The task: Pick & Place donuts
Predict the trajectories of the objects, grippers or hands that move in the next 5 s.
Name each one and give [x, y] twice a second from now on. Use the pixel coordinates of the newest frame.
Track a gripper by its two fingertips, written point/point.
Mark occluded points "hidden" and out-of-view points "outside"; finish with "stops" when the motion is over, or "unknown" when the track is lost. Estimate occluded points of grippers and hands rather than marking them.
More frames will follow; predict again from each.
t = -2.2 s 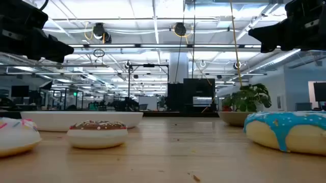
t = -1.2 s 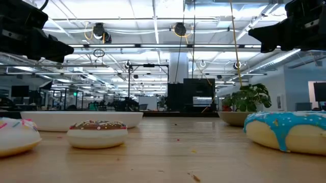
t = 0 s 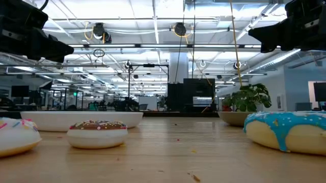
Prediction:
robot's left gripper: [74, 50]/[73, 49] [74, 50]/[73, 49] [74, 50]/[73, 49] [74, 50]/[73, 49] [74, 50]/[73, 49] [74, 50]/[73, 49] [74, 50]/[73, 49] [76, 41]/[74, 40] [76, 28]/[74, 26] [85, 41]/[84, 40] [86, 57]/[85, 56]

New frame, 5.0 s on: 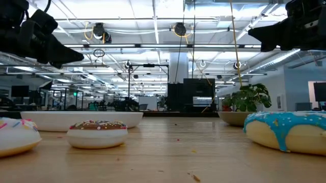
robot's left gripper: [86, 57]/[85, 56] [89, 49]/[88, 48] [90, 29]/[90, 28] [78, 19]/[78, 19] outside outside outside outside outside outside [5, 2]/outside
robot's right gripper: [252, 33]/[252, 33] [252, 28]/[252, 28] [252, 30]/[252, 30] [253, 25]/[253, 25] [255, 22]/[255, 22] [256, 18]/[256, 18] [257, 15]/[257, 15] [257, 15]/[257, 15] [256, 16]/[256, 16] [256, 18]/[256, 18] [255, 21]/[255, 21]

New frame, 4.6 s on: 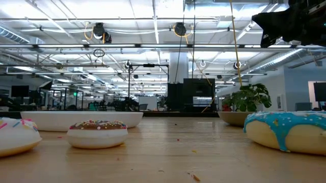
robot's left gripper: outside [1, 15]/outside outside outside outside outside outside outside outside outside outside

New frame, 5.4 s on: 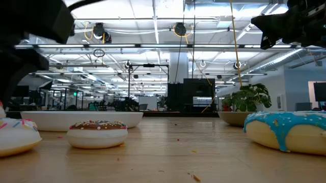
donut with red icing: [1, 110] hidden hidden hidden hidden [112, 25] [114, 71] [106, 104] [103, 106] [100, 108] [98, 109]
robot's left gripper: outside [15, 28]/outside outside outside outside [114, 40]/[108, 33] [117, 89]/[109, 86] [112, 110]/[105, 110] [111, 110]/[105, 110] [111, 110]/[103, 110] [104, 115]/[96, 117]

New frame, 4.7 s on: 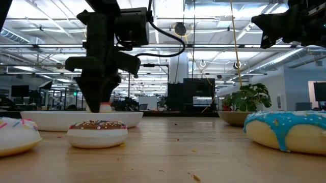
donut with red icing: [99, 108] [98, 109] [96, 114] stops
robot's left gripper: [104, 114]/[96, 116] [104, 115]/[97, 117] [105, 116]/[95, 119] [107, 74]/[97, 69] [84, 25]/[74, 11] outside outside outside outside outside outside

